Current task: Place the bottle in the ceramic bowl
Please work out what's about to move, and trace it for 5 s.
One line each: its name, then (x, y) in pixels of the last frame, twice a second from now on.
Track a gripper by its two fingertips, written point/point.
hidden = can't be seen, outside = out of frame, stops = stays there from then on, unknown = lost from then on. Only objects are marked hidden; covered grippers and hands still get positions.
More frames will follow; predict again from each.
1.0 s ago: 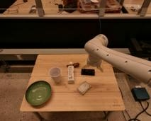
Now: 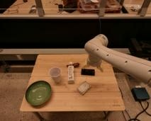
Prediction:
white labeled bottle: (71, 73) (71, 73) (71, 73) (71, 73) (71, 73) (71, 73) (71, 74) (69, 70) (52, 69) (48, 76) (45, 83)
clear plastic cup: (56, 75) (56, 75) (56, 75) (56, 75) (56, 75) (56, 75) (56, 75) (56, 75) (48, 77) hidden hidden
robot's right gripper: (100, 71)/(83, 69) (100, 71)/(83, 68) (94, 71)/(78, 68) (88, 71)/(72, 69) (82, 71)/(67, 69) (79, 75)/(64, 73) (76, 79)/(65, 77) (71, 77)/(65, 77) (58, 76)/(51, 77) (54, 80)/(43, 81) (55, 84)/(38, 87)

